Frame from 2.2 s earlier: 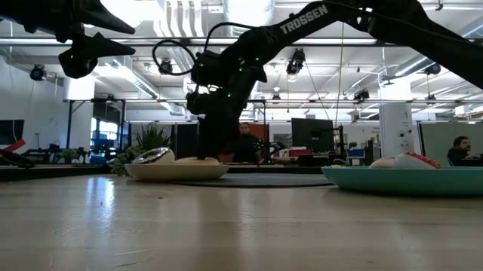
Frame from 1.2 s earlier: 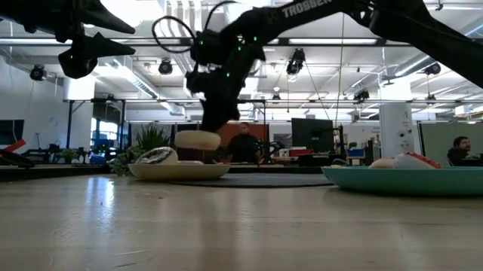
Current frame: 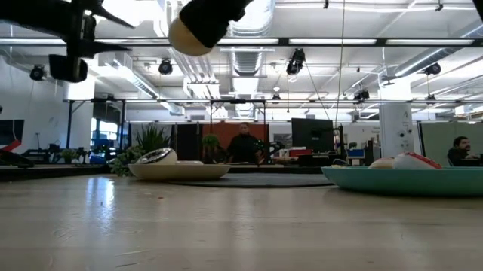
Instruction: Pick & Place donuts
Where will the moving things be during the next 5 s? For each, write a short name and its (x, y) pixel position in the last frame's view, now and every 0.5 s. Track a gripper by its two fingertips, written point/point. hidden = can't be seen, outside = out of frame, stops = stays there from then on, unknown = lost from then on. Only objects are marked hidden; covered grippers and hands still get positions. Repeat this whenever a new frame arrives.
pink frosted donut: (191, 35) (185, 11) (189, 0) hidden hidden hidden hidden hidden hidden hidden hidden
robot's left gripper: (131, 55)/(135, 38) (153, 40)/(151, 25) (164, 25)/(161, 12) outside outside outside outside outside outside outside outside
robot's right gripper: (202, 34)/(203, 34) (196, 6)/(197, 6) outside outside outside outside outside outside outside outside outside

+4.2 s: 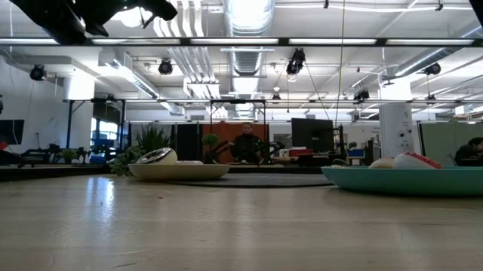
pink frosted donut: hidden hidden (201, 0) (186, 72) (184, 134) (195, 148) (187, 157) stops
robot's left gripper: outside outside outside (189, 84)/(190, 80) (174, 129)/(177, 127) (191, 147)/(193, 146) (180, 151)/(187, 150) (181, 106)/(188, 101) (161, 26)/(161, 7) outside outside

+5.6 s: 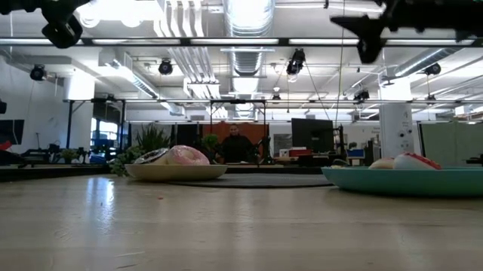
robot's left gripper: (101, 2)/outside (95, 15)/outside (103, 43)/(93, 25) (119, 37)/(108, 18) (119, 49)/(108, 33) (109, 65)/(93, 53) (111, 69)/(95, 58) stops
robot's right gripper: outside/(327, 11) (357, 37)/(352, 54) (364, 71)/(359, 86) (365, 77)/(360, 91) (365, 77)/(360, 91) (365, 77)/(360, 92) (365, 77)/(360, 92) (365, 77)/(360, 92) (383, 39)/(372, 53) (400, 47)/(384, 57) (401, 53)/(385, 61)

